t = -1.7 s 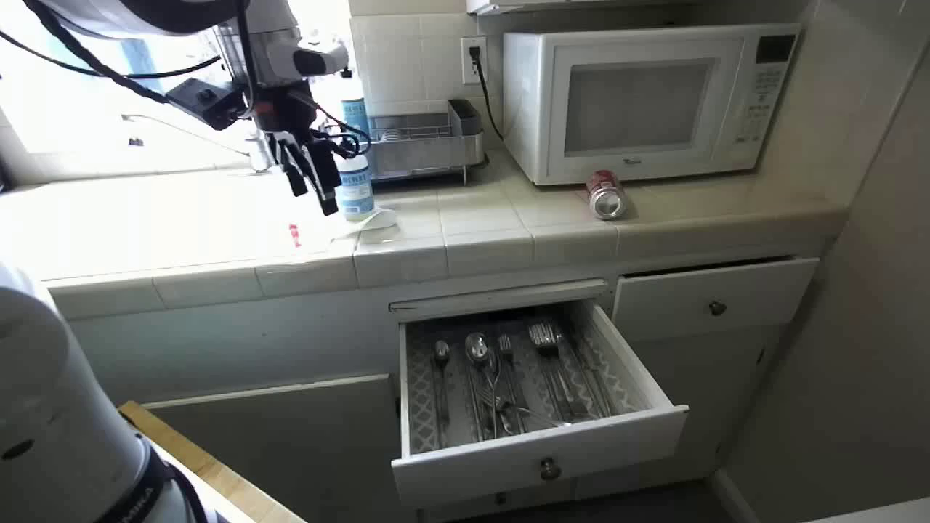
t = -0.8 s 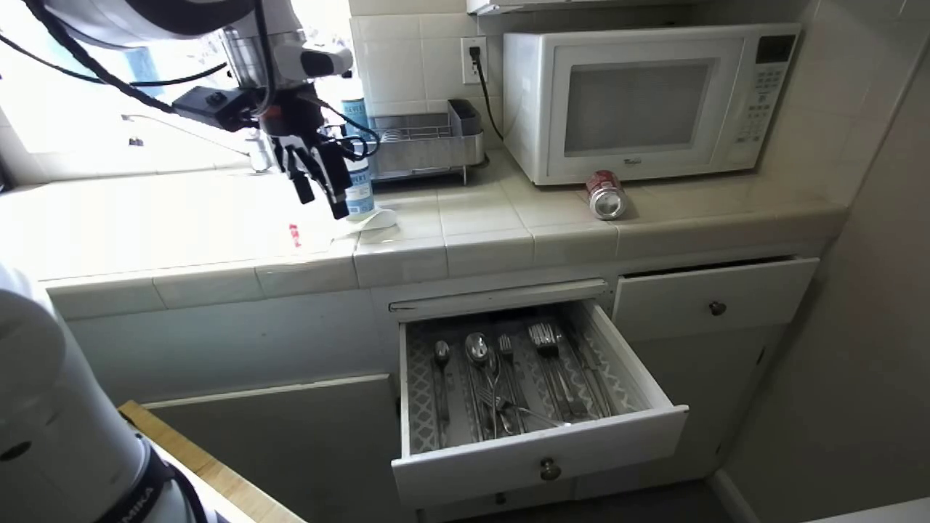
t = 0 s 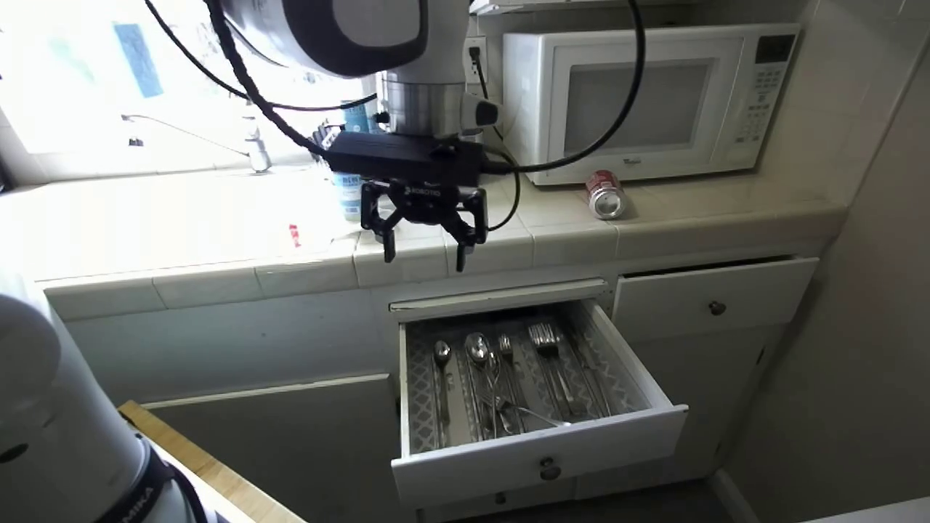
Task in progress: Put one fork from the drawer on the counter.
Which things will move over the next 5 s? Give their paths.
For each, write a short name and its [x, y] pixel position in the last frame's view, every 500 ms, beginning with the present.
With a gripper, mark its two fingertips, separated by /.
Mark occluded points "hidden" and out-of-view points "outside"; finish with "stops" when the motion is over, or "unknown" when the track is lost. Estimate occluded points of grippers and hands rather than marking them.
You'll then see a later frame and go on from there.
gripper: [460, 268]/[395, 261] [505, 281]/[439, 287] [511, 284]/[446, 290] [514, 282]/[451, 291] [526, 323]/[472, 340] [542, 370]/[489, 390] [544, 367]/[492, 387] [541, 381]/[495, 406] [531, 390]/[494, 423] [532, 400]/[509, 430] [534, 390]/[517, 417]

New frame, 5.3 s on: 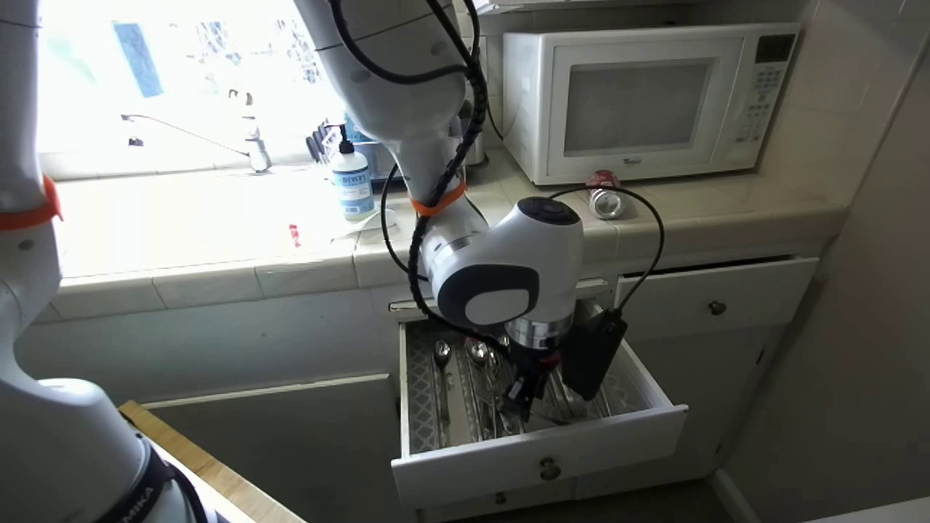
silver fork: [533, 414] [533, 414] [533, 411] [544, 397] [548, 400] [541, 400] [536, 377] [527, 323] [504, 253] [471, 206] [447, 191]
gripper: [537, 395]/[524, 417] [533, 404]/[525, 419] [530, 413]/[528, 417] [540, 397]/[538, 401] [552, 404]/[549, 408] [540, 406]/[538, 409] [545, 394]/[542, 398] [546, 334]/[543, 337] [523, 256]/[519, 258] [462, 207]/[459, 210] [453, 199]/[451, 201]

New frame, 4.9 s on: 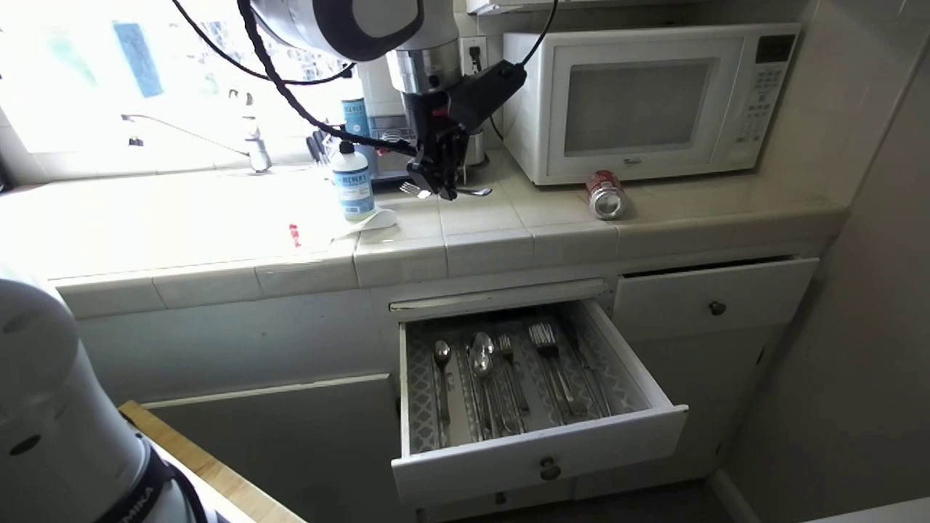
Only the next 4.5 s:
silver fork: [446, 190] [448, 192] [448, 195] [450, 206] [452, 210] [457, 215] stops
gripper: [452, 198]/[449, 201] [453, 199]/[451, 201] [451, 201]/[448, 204] [450, 212]/[448, 215] [452, 215]/[450, 218] [458, 221]/[456, 223] [463, 210]/[456, 223] [475, 187]/[452, 210] [504, 108]/[458, 132] [517, 70]/[458, 99]

